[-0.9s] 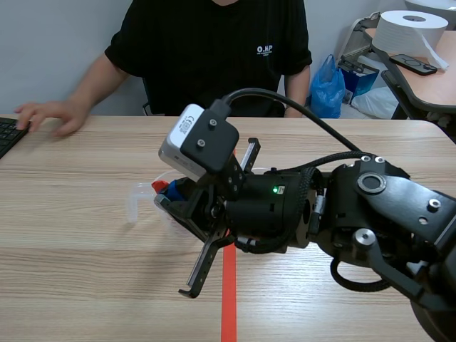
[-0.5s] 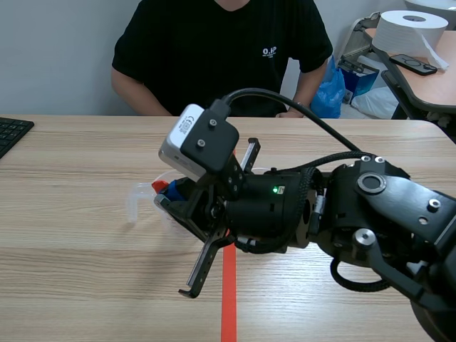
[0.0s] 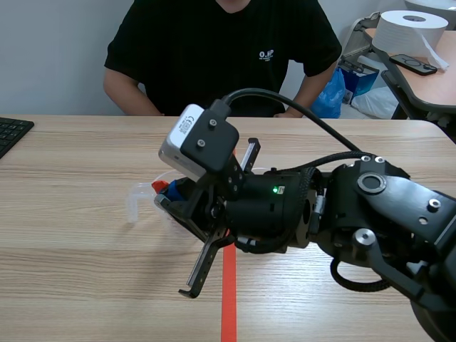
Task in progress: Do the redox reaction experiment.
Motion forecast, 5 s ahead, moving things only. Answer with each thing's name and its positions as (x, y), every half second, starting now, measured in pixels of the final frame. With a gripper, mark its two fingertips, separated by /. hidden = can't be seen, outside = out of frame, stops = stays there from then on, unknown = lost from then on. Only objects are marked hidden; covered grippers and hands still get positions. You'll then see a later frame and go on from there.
robot's right gripper: (163, 201)/(163, 201) (163, 200)/(163, 200) (209, 184)/(209, 183) (283, 116)/(283, 116) (283, 141)/(283, 141) (279, 165)/(281, 160) (265, 215)/(290, 142) (230, 220)/(257, 143) (172, 210)/(200, 142) (152, 221)/(179, 157) (160, 202)/(172, 175)

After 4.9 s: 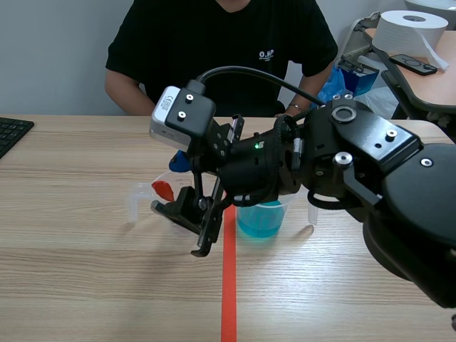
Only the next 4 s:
metal plate with red clip: (176, 209) (178, 197) (180, 185) (181, 152) (180, 120) (210, 99) (268, 88) (277, 96) (276, 95)
robot's right gripper: (159, 206)/(173, 171) (165, 188)/(165, 186) (167, 159)/(168, 157) (163, 125)/(164, 123) (165, 53)/(167, 52) (193, 55)/(194, 54) (264, 31)/(266, 30) (280, 36)/(281, 35) (280, 36)/(281, 35)

